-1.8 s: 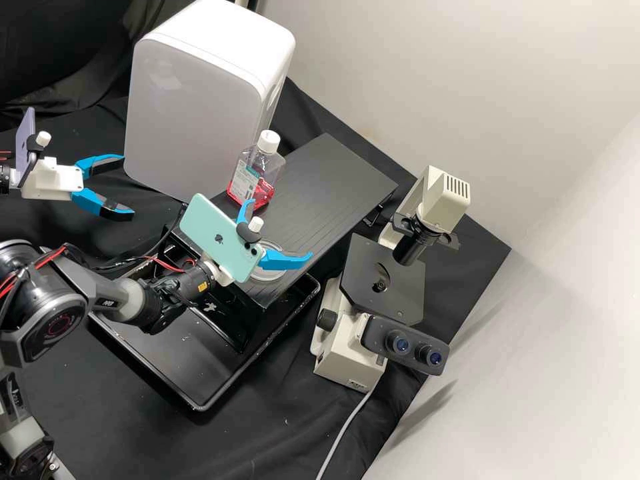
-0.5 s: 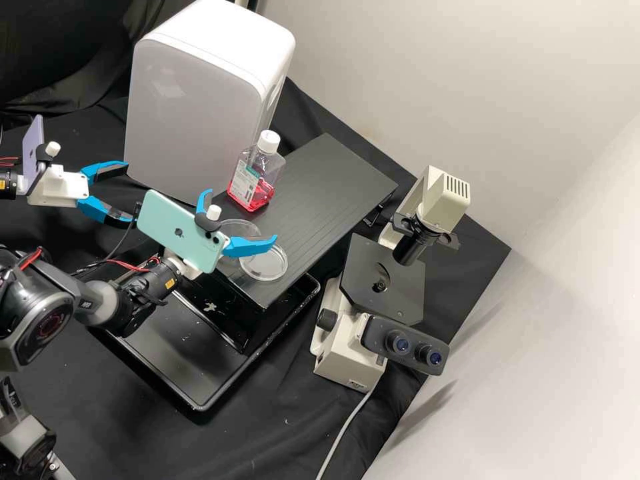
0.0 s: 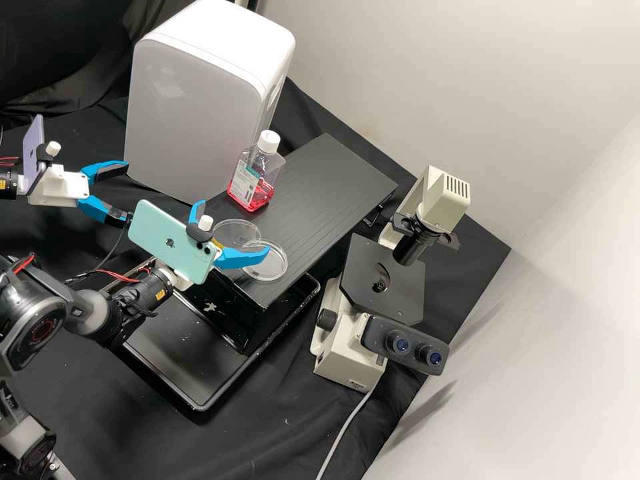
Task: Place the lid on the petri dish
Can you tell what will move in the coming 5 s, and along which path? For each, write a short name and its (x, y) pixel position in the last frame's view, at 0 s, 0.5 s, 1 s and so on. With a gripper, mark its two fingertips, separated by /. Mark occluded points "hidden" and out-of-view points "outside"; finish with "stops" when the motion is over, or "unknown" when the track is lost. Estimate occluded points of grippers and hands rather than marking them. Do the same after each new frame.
robot's right gripper: (265, 250)/(203, 205) (264, 251)/(204, 206) (260, 247)/(213, 212) (263, 247)/(217, 213) (264, 249)/(219, 214) (269, 255)/(210, 211) (269, 255)/(210, 211) (267, 253)/(208, 213) (262, 248)/(216, 217) stops

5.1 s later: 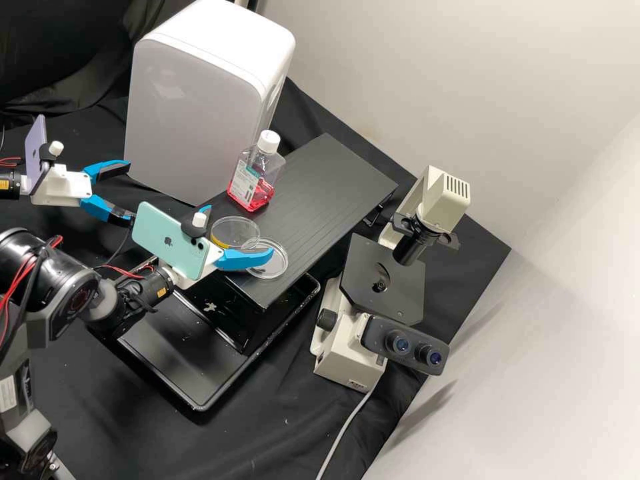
clear petri dish lid: (235, 234) (235, 234) (236, 234) (240, 236) (242, 236) (246, 240) (251, 245) (257, 248) (261, 250) stops
robot's right gripper: (266, 254)/(207, 215) (262, 247)/(217, 216) (262, 247)/(217, 216) (265, 248)/(220, 217) (273, 258)/(229, 221) (282, 267)/(240, 226) (284, 273)/(243, 231) (288, 282)/(238, 228) (288, 282)/(236, 227) (288, 283)/(236, 228) (288, 280)/(248, 236)

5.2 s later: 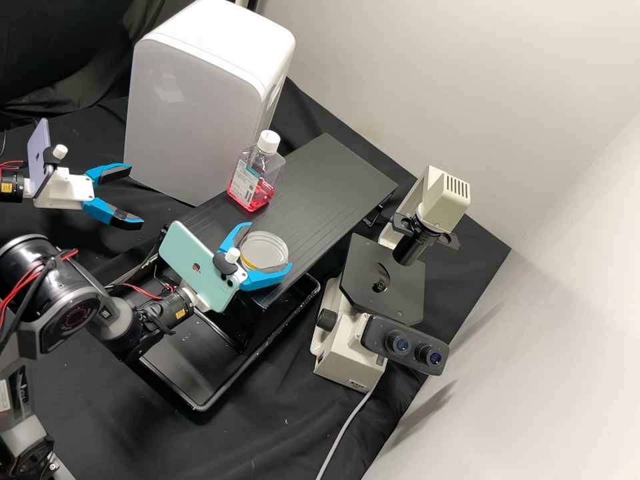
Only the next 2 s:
robot's right gripper: (289, 282)/(237, 227) (288, 283)/(236, 228) (288, 284)/(237, 229) (288, 281)/(249, 236) (291, 289)/(241, 231)

